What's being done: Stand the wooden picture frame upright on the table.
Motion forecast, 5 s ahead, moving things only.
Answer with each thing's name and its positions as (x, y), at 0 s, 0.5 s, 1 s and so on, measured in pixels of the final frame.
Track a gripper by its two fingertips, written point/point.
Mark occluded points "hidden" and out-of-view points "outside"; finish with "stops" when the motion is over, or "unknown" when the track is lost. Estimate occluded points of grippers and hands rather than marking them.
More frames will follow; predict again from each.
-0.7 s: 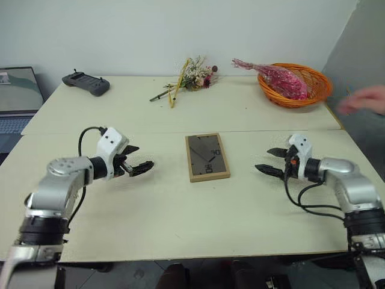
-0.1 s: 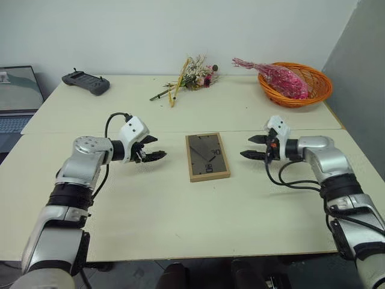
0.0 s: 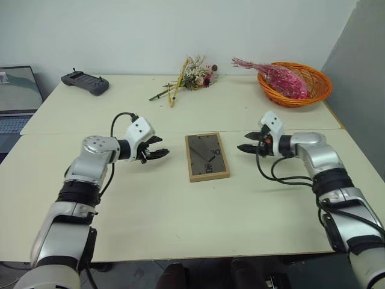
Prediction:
wooden picture frame: (208, 157) (202, 169) (196, 181) (192, 188) (192, 188) (189, 188) (185, 187) (192, 179) (195, 149) (195, 141) (195, 143)
left gripper: (162, 140)/(170, 151) (162, 161)/(168, 169) (162, 182)/(166, 186) (158, 196)/(161, 197) (167, 199)/(170, 197) (176, 200)/(179, 196) (180, 200)/(184, 196) (183, 195)/(186, 192) (188, 169)/(191, 165) (188, 162)/(192, 158) (187, 163)/(191, 159)
right gripper: (244, 136)/(236, 147) (234, 154)/(229, 161) (224, 172)/(221, 176) (223, 183)/(221, 185) (217, 183)/(216, 185) (211, 184)/(210, 186) (209, 185)/(208, 187) (224, 174)/(223, 176) (207, 139)/(203, 149) (196, 130)/(193, 145) (215, 129)/(212, 151)

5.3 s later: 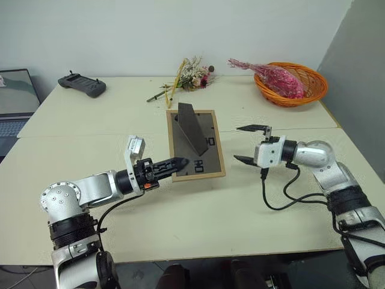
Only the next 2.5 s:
wooden picture frame: (196, 144) (205, 154) (206, 155) (209, 151) (204, 134) (200, 137)
left gripper: (186, 164)/(189, 161) (194, 173)/(197, 170) (195, 175)/(199, 172) (187, 168)/(194, 168) (166, 152)/(183, 162) (160, 151)/(180, 166)
right gripper: (236, 128)/(233, 156) (212, 123)/(217, 146) (211, 131)/(214, 140) (212, 138)/(213, 142) (207, 145)/(205, 149) (205, 155)/(201, 158)

